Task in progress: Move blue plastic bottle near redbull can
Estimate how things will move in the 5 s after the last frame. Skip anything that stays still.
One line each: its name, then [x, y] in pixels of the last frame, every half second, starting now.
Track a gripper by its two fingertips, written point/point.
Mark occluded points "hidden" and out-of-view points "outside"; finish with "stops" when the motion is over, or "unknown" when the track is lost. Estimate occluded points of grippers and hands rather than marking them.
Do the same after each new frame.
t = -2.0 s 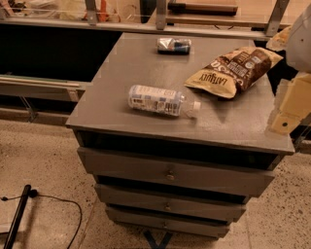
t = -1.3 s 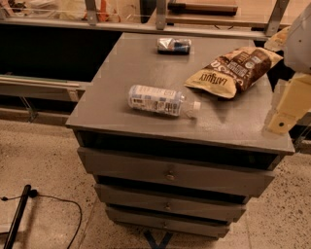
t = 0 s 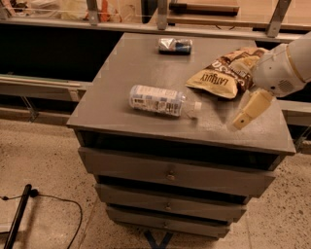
clear plastic bottle with blue label: [162, 101] [162, 101] [162, 101] [162, 101] [162, 101] [161, 100] [160, 96] [177, 80] [203, 59] [230, 38] [244, 27]
robot gripper: [232, 128]/[231, 66] [229, 130]/[228, 71] [225, 130]/[226, 72] [199, 129]/[206, 75] [177, 125]/[188, 76] [167, 119]/[175, 83] [163, 108]/[169, 87] [178, 94]/[187, 72] [202, 75]/[216, 52] [227, 56]/[245, 31] [239, 45]/[260, 20]

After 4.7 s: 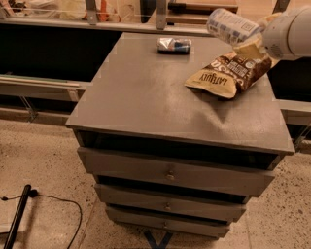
clear plastic bottle with blue label: [239, 31] [247, 25] [245, 20] [240, 19] [238, 22] [232, 30] [222, 35] [216, 39] [214, 41] [214, 43] [202, 44]
robot gripper: [235, 50]/[255, 24] [241, 43]/[263, 18] [238, 38]/[259, 16] [233, 35]/[251, 17] [232, 37]/[247, 19] [227, 43]/[240, 26] [218, 47]/[231, 30] [213, 51]/[225, 34] [211, 53]/[223, 36] [211, 54]/[223, 35] [205, 65]/[227, 31]

